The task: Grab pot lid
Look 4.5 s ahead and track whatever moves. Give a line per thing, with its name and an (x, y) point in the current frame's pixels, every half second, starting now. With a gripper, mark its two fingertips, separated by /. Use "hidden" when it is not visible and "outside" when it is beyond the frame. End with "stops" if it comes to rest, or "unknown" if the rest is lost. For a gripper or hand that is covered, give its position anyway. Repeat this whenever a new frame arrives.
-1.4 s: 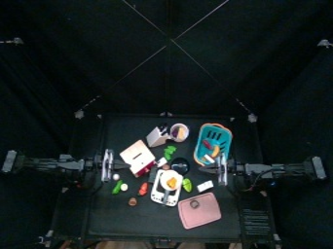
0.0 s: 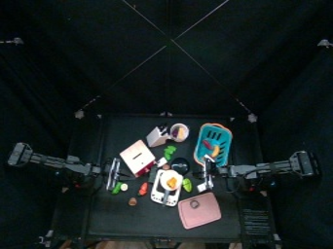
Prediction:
right gripper: (191, 174)/(191, 176) (185, 174)/(186, 182) (180, 173)/(182, 184) (178, 172)/(179, 183) (175, 171)/(176, 182) (174, 168)/(175, 179) (174, 165)/(174, 175) (174, 161)/(174, 171) (176, 163)/(176, 171) (177, 165)/(177, 168)

